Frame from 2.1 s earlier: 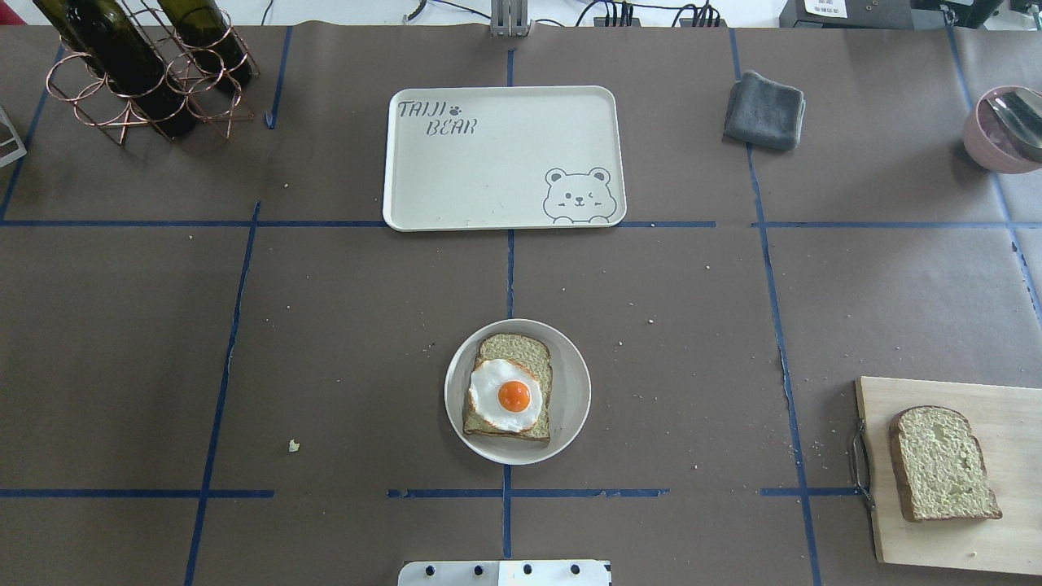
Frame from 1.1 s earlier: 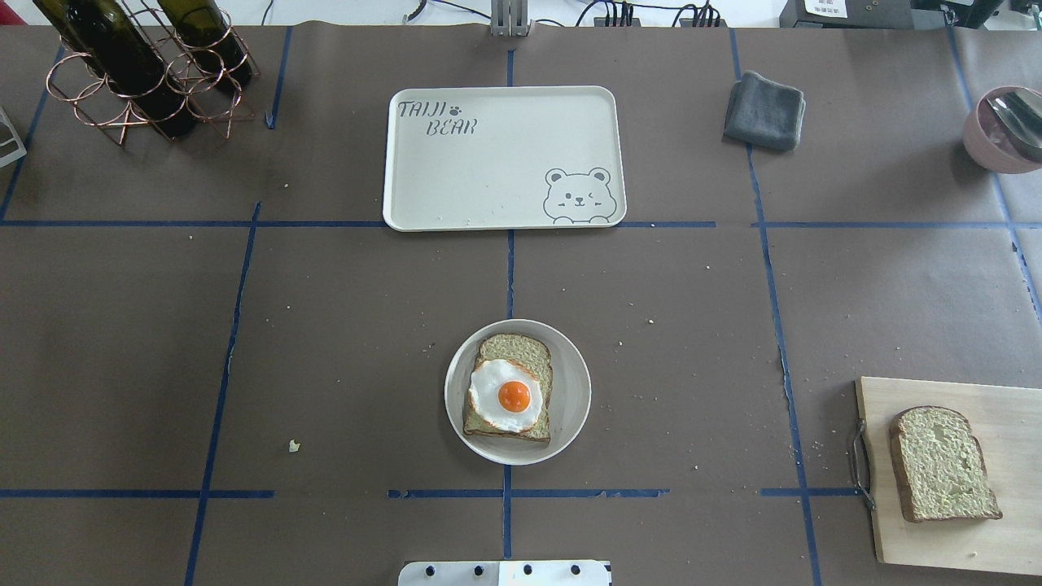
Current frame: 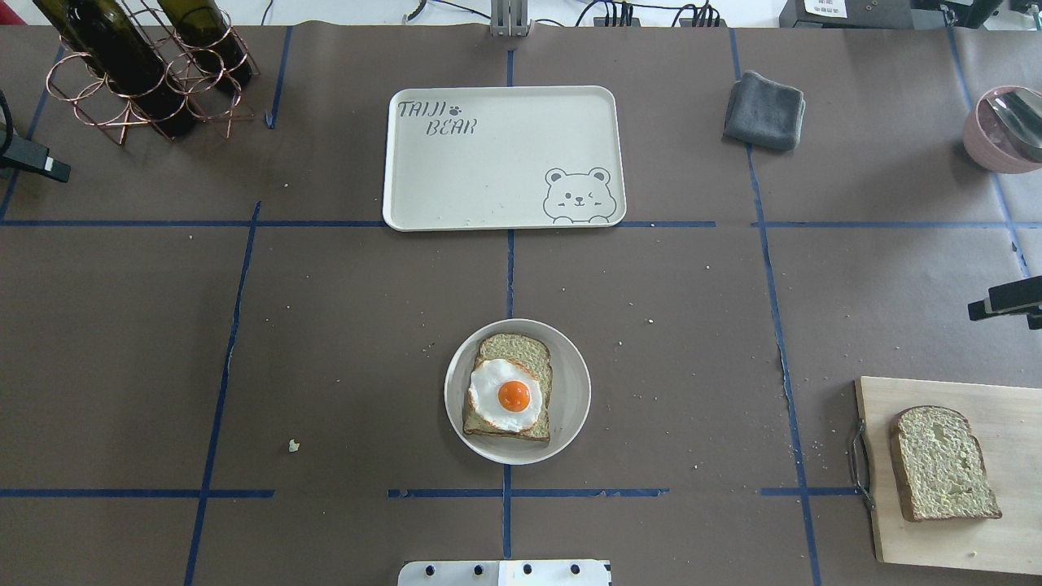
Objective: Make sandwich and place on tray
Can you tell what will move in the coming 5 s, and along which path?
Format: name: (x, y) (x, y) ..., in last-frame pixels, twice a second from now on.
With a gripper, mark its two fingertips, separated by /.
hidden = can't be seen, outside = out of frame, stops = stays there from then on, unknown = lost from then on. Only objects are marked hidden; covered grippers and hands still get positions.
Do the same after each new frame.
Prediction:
slice of bread: (943, 466) (943, 466) (943, 466) (943, 466) (943, 466) (944, 467) (944, 467) (947, 467) (945, 466) (918, 449) (880, 426)
robot's right gripper: (972, 306)/(1027, 314) (957, 387)/(1015, 391) (951, 440)/(1010, 443) (951, 454)/(1012, 456) (955, 463)/(996, 464) (963, 467)/(987, 467) (966, 469)/(992, 470) (968, 470)/(992, 471) (970, 468)/(976, 468) (948, 456)/(953, 456) (919, 432)/(923, 432)

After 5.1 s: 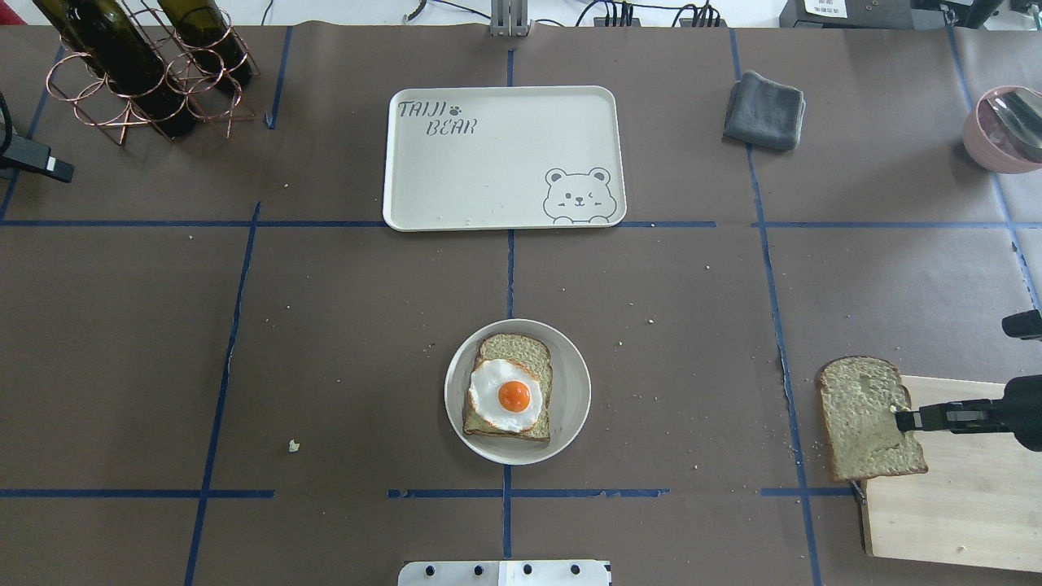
slice of bread: (869, 420) (739, 363) (586, 356) (520, 373) (510, 378) stops
robot's left gripper: (14, 169)/(68, 172) (15, 169)/(69, 173) (14, 172)/(67, 175) (12, 172)/(66, 175) (12, 172)/(66, 175) (13, 172)/(66, 175) (22, 168)/(76, 170) (130, 205)/(186, 202) (264, 276)/(323, 269) (354, 339)/(415, 331) (404, 374)/(448, 369)
robot's right gripper: (903, 424)/(907, 424) (774, 367)/(778, 367) (608, 351)/(613, 352) (540, 378)/(545, 378) (539, 377)/(543, 378) (539, 376)/(545, 376) (525, 349)/(577, 357) (581, 286)/(643, 304) (669, 246)/(734, 247) (761, 225)/(825, 214) (819, 221)/(882, 209)

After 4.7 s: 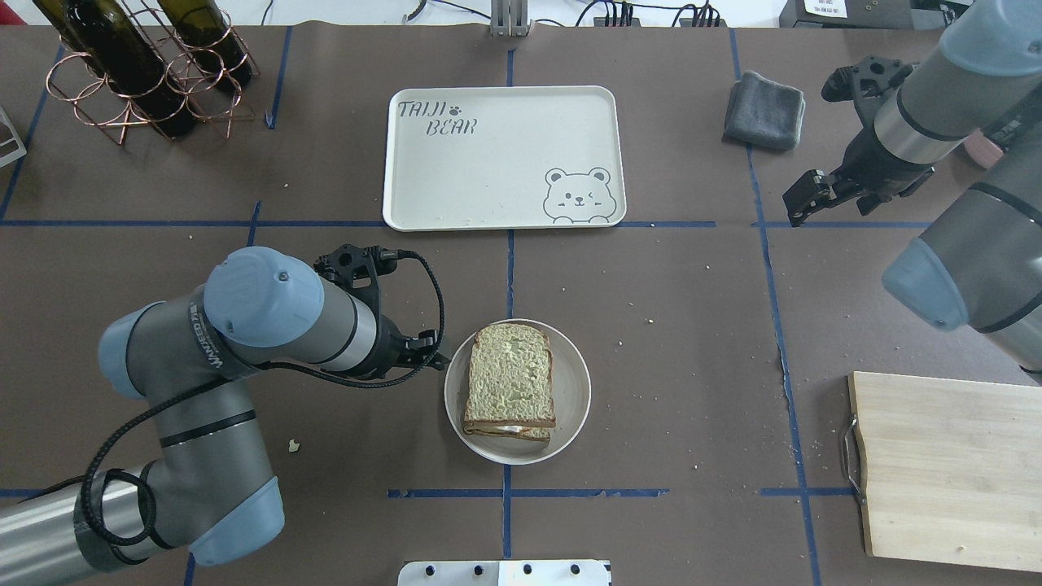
slice of bread: (510, 378) (510, 378) (510, 378) (510, 378) (510, 378) (511, 378) (516, 368) (522, 331) (516, 271) (509, 190) (504, 148)
round white plate: (518, 392) (518, 392) (518, 392) (518, 392) (518, 392) (519, 392) (523, 384) (526, 347) (522, 289) (520, 205) (516, 162)
slice of bread: (510, 389) (510, 389) (510, 389) (510, 389) (510, 389) (511, 389) (514, 381) (518, 346) (515, 288) (512, 208) (509, 167)
fried egg: (506, 396) (506, 396) (506, 396) (506, 396) (507, 396) (508, 396) (511, 388) (517, 351) (514, 292) (513, 210) (510, 166)
robot's left gripper: (381, 364)/(438, 356) (415, 379)/(449, 375) (434, 392)/(458, 390) (440, 394)/(455, 392) (447, 393)/(455, 392) (446, 393)/(455, 392) (452, 391)/(456, 391) (453, 343)/(455, 343) (453, 277)/(455, 275) (465, 202)/(467, 200) (464, 166)/(465, 164)
robot's right gripper: (788, 221)/(852, 210) (829, 221)/(892, 209) (836, 217)/(899, 207) (836, 217)/(900, 207) (838, 217)/(901, 207) (840, 219)/(904, 208) (842, 219)/(906, 209) (870, 221)/(933, 209) (972, 234)/(1036, 217) outside outside

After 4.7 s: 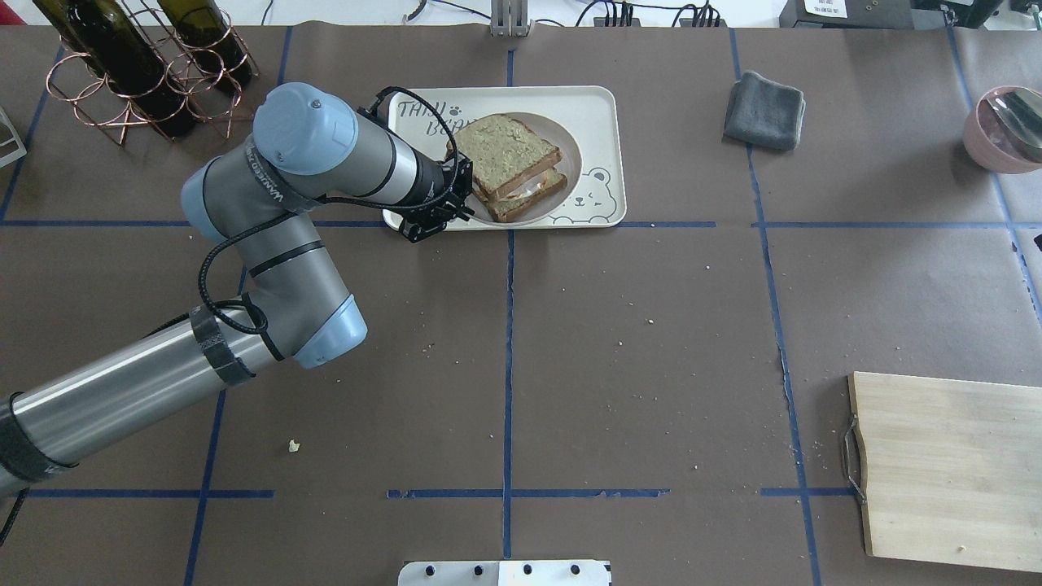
slice of bread: (506, 155) (503, 143) (499, 130) stops
round white plate: (519, 169) (513, 156) (507, 144) stops
slice of bread: (511, 174) (507, 161) (503, 149) stops
fried egg: (513, 174) (509, 161) (504, 147) stops
robot's left gripper: (466, 179)/(467, 177) (464, 166)/(465, 163) (471, 177)/(475, 170) (429, 205)/(458, 168) (359, 201)/(412, 174) (252, 159)/(318, 160) (126, 112)/(194, 130) (10, 109)/(80, 123) outside/(7, 144) outside outside

